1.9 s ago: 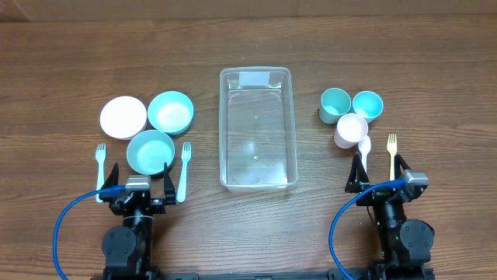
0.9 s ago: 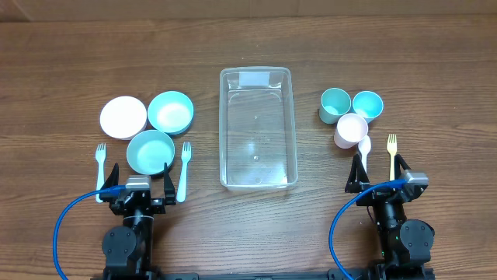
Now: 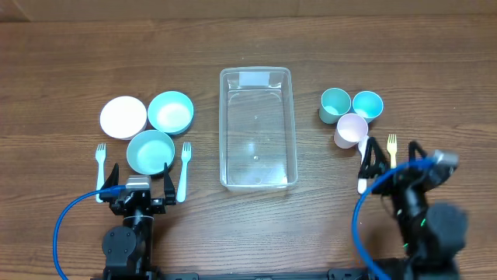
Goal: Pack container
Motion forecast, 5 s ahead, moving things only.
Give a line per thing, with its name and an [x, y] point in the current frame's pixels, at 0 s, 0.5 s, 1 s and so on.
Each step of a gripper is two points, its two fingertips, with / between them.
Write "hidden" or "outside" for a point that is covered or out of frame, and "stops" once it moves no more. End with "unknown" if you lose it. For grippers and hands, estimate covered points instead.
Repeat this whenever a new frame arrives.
pink cup: [350, 131] [350, 131] [350, 131] [350, 131] [350, 131] [350, 131] [350, 130] [338, 111] [302, 90] [269, 91] [267, 122]
robot's right gripper: [371, 137]/[410, 142] [363, 96]/[406, 110] [346, 128]/[384, 138] [345, 131]/[374, 138] [355, 127]/[378, 136] [356, 128]/[375, 135] [363, 140]/[363, 140] [366, 114]/[366, 114] [318, 88]/[318, 88] [278, 92]/[278, 92] [290, 121]/[290, 121]

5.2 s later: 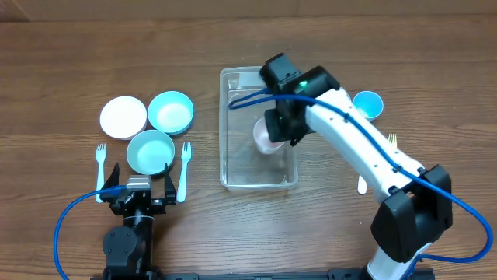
pink cup: [269, 136] [246, 156] [249, 159] [255, 136] [265, 97] [265, 92] [263, 95] [262, 103] [266, 101] stops
robot's right gripper: [283, 134]/[283, 134] [263, 154]/[263, 154] [265, 156]/[265, 156] [260, 148]/[260, 148] [286, 96]/[286, 96] [275, 89]/[275, 89] [275, 96]/[275, 96] [276, 103]/[276, 103] [268, 104]/[287, 104] [265, 79]/[286, 79] [351, 77]/[373, 83]

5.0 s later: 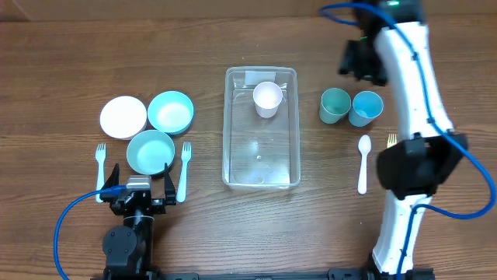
blue cup: [366, 108] [366, 108] [365, 109] [349, 94] [334, 79] [318, 64] [300, 72] [281, 81] [270, 88] [268, 94] [268, 96]
robot's right gripper: [351, 77]/[373, 83] [377, 89]/[398, 97] [367, 108]/[385, 113] [382, 117]/[382, 117] [390, 104]/[390, 104] [334, 67]/[334, 67] [293, 79]/[293, 79] [285, 84]/[285, 84] [286, 90]/[286, 90] [268, 89]/[299, 87] [335, 83]/[366, 91]

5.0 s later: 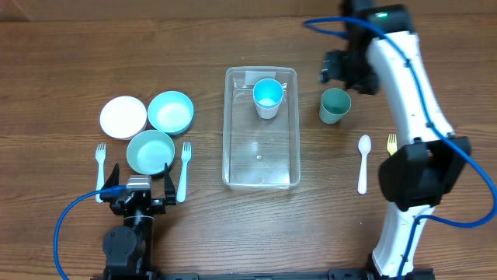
green cup: [335, 106] [335, 106] [335, 102] [322, 61] [272, 77] [269, 86] [269, 90] stops
robot's right gripper: [328, 84]/[359, 91] [339, 106]/[362, 115] [348, 117]/[348, 117] [330, 66]/[330, 66] [290, 79]/[290, 79] [287, 89]/[288, 89] [286, 90]/[287, 90] [270, 91]/[309, 88] [363, 87]/[403, 100] [390, 83]/[428, 102] [390, 79]/[428, 98]

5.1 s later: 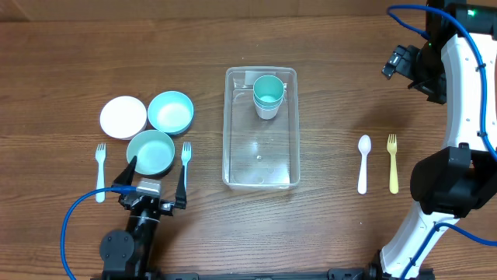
green bowl: [151, 152] [151, 152] [151, 152] [151, 152] [151, 152] [151, 152] [150, 151] [149, 144] [170, 130] [216, 112] hidden
robot's left gripper: [138, 158]/[182, 167] [133, 136]/[179, 145] [152, 149]/[189, 144] [161, 144]/[181, 144] [165, 146]/[181, 147] [164, 147]/[178, 148] [169, 148]/[174, 148] [169, 149]/[169, 149] [178, 129]/[178, 129] [250, 128]/[250, 128] [267, 140]/[267, 140]

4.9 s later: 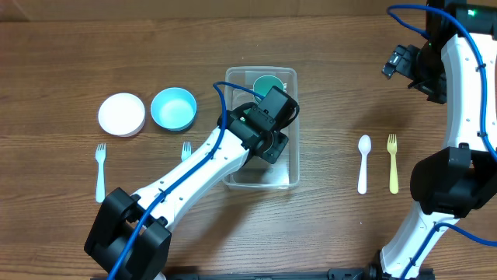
blue bowl: [173, 110] [173, 110] hidden hidden [173, 110] [173, 110] [173, 110] [170, 106] [163, 97] [159, 91] hidden
robot's left gripper: [267, 140]/[267, 140] [269, 142]/[269, 142] [259, 133]/[274, 142] [166, 102]/[201, 104] [181, 117]/[202, 125] [182, 112]/[196, 118] [184, 113]/[193, 117] [184, 115]/[194, 119] [183, 121]/[183, 121] [188, 90]/[188, 90] [261, 119]/[262, 119]

